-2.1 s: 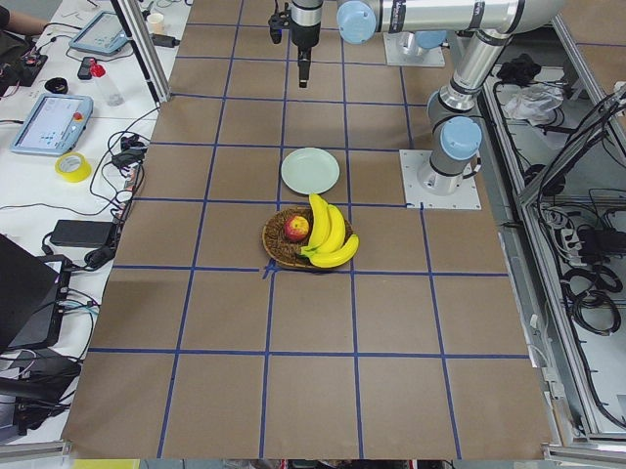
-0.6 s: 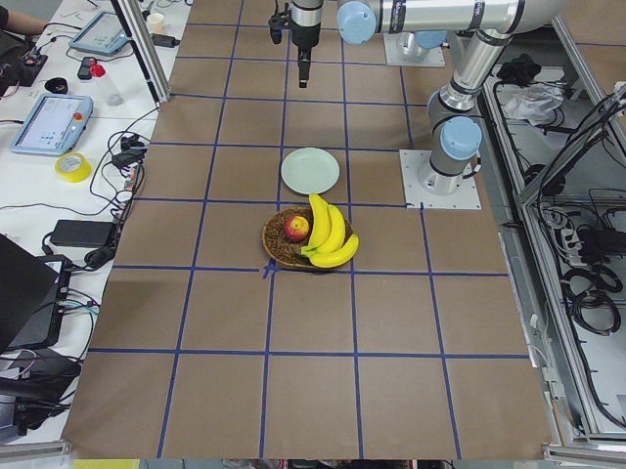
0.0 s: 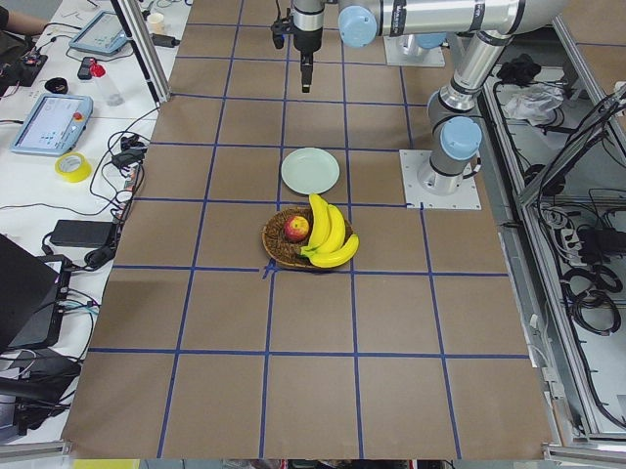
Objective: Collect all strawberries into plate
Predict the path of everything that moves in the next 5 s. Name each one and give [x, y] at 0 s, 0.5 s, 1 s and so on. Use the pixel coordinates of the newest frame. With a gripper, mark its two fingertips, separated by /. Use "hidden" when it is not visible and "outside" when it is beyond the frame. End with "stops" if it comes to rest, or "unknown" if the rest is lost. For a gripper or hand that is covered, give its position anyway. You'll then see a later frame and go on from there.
robot's right gripper: outside outside outside [315, 9]/[300, 2] [319, 19]/[305, 14] [314, 17]/[303, 10] [309, 18]/[302, 9] [312, 26]/[302, 18] [315, 38]/[299, 33] [314, 42]/[295, 40] [313, 45]/[294, 45]

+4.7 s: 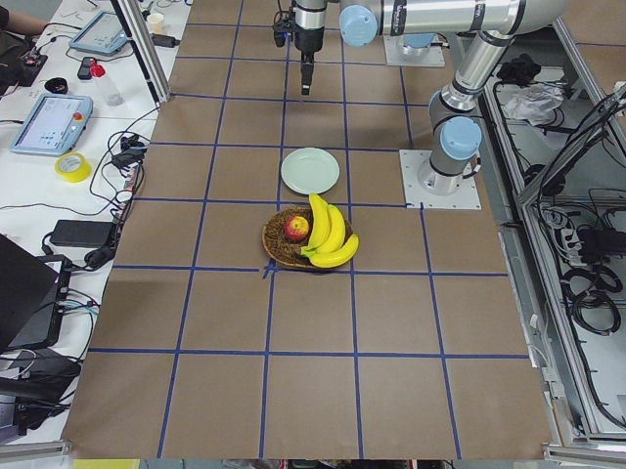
red strawberry: hidden hidden hidden hidden hidden [296, 49] [296, 67] [296, 86] [295, 106] [297, 111] [298, 113]
robot's left gripper: [305, 96]/[305, 80] [306, 95]/[306, 79] [306, 95]/[306, 79] [307, 89]/[307, 71] [310, 84]/[309, 64] [307, 84]/[308, 65] stops
robot's right gripper: [312, 44]/[294, 43] [313, 47]/[295, 47] [314, 49]/[297, 50] [312, 52]/[303, 53] [309, 51]/[303, 51] [302, 54]/[294, 54] [298, 73]/[291, 73] [294, 99]/[287, 98] [299, 112]/[291, 111] [303, 115]/[295, 115] [306, 115]/[294, 114]

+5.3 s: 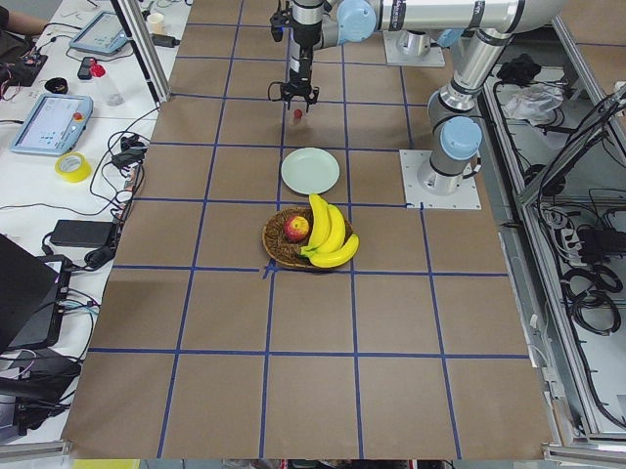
robot's right gripper: [307, 112]/[290, 109] [298, 89]/[278, 83] [293, 61]/[274, 56] [293, 43]/[274, 41] [303, 41]/[284, 40] [308, 44]/[290, 44] [312, 44]/[294, 45] [313, 45]/[297, 46] [311, 46]/[301, 46] [307, 45]/[300, 45] [300, 50]/[293, 49]

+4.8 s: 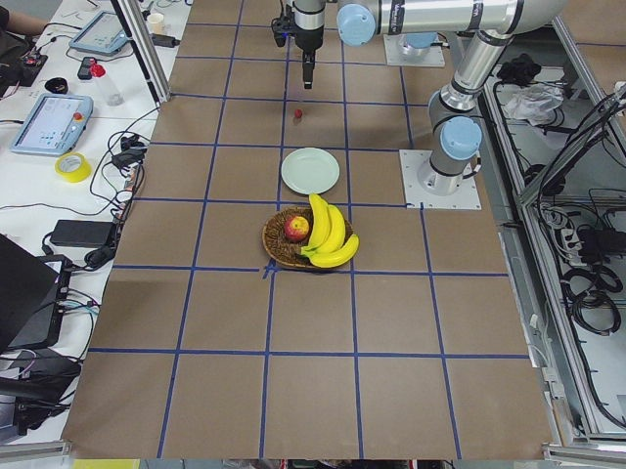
red strawberry: hidden hidden [298, 70] [306, 90] [310, 103] [310, 113] [311, 121] stops
robot's right gripper: [304, 45]/[297, 45] [296, 57]/[290, 55] [302, 77]/[296, 74] [310, 98]/[305, 94] [318, 115]/[313, 111] [316, 126]/[311, 122] [315, 127]/[311, 123] [317, 129]/[311, 123] [319, 129]/[309, 120] [320, 130]/[310, 121] [320, 119]/[307, 108]

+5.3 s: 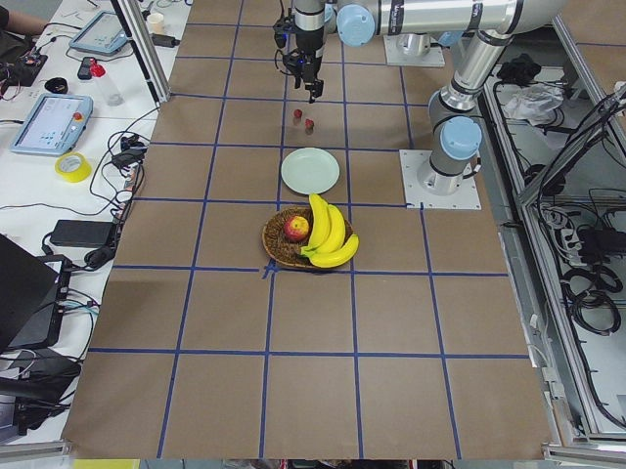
robot's right gripper: [311, 103]/[298, 90] [294, 69]/[285, 55] [294, 46]/[289, 33] [301, 36]/[296, 24] [309, 42]/[305, 32] [309, 43]/[305, 34] [311, 44]/[307, 36] [311, 42]/[309, 38] [307, 39]/[306, 35] [304, 57]/[303, 52] [311, 84]/[310, 79]

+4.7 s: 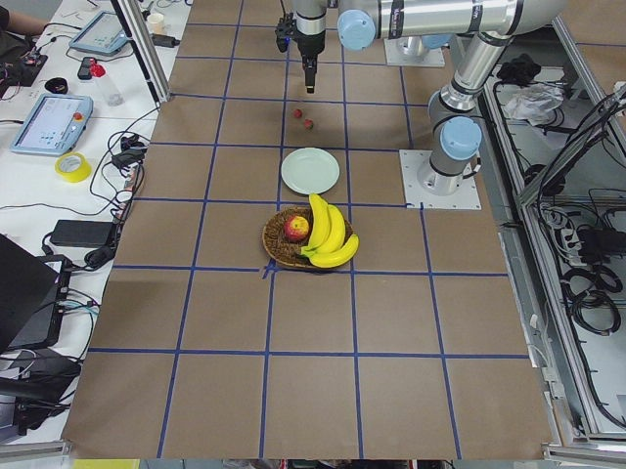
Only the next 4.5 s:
robot's left gripper: [311, 93]/[312, 74] [310, 93]/[312, 73] [310, 92]/[311, 73] [310, 92]/[311, 73] [310, 93]/[311, 73] [310, 92]/[310, 72] [308, 95]/[307, 75] [301, 112]/[298, 92] [305, 127]/[301, 107] [306, 130]/[301, 112]
robot's right gripper: [307, 71]/[306, 66] [314, 96]/[312, 92] [312, 109]/[310, 105] [313, 113]/[311, 109] [313, 108]/[308, 96] [301, 64]/[297, 52] [292, 23]/[290, 12] outside outside outside

